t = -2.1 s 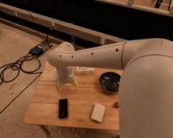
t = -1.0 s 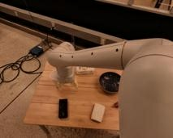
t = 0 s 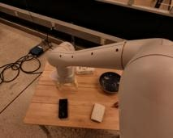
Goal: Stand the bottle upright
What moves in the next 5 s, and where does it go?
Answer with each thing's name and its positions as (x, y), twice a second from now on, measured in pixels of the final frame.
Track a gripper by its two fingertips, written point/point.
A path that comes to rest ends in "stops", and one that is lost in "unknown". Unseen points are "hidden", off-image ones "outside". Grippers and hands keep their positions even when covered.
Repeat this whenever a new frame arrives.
robot's right gripper: (61, 90)/(78, 89) (62, 89)/(79, 88) (74, 82)/(89, 83) (85, 76)/(99, 78) (89, 70)/(102, 72) (89, 65)/(102, 67) (90, 65)/(102, 66) (91, 64)/(103, 65) (90, 66)/(102, 67) (89, 68)/(100, 68) (85, 69)/(97, 68)

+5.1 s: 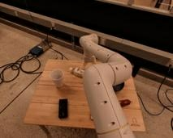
robot's right gripper: (84, 70)/(96, 69) (81, 72)/(93, 71) (78, 69)/(91, 68) (75, 70)/(88, 68) (74, 71)/(86, 69) (74, 70)/(87, 70) (73, 70)/(86, 71) (74, 70)/(86, 73) (74, 70)/(86, 74) (75, 71)/(87, 75) (73, 72)/(85, 77)

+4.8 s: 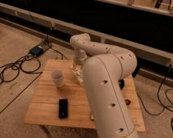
small clear bottle with white label: (79, 75) (79, 75) (79, 75) (79, 75) (79, 75) (79, 75) (80, 74) (82, 73) (82, 71) stops
robot's right gripper: (75, 71)/(86, 76) (70, 73)/(82, 77) (68, 77)/(81, 80) (68, 80)/(81, 82) (69, 82)/(82, 85) (73, 84)/(86, 87) (80, 82)/(92, 84) (85, 79)/(97, 81) (87, 75)/(98, 76) (90, 71)/(101, 72) (86, 63)/(97, 66)

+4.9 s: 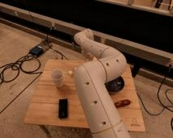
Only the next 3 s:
robot's right gripper: (87, 64)/(98, 67) (83, 62)/(94, 67) (82, 64)/(92, 70) (82, 64)/(92, 70) (82, 66)/(91, 71) (81, 67)/(90, 72) (81, 67)/(90, 73)

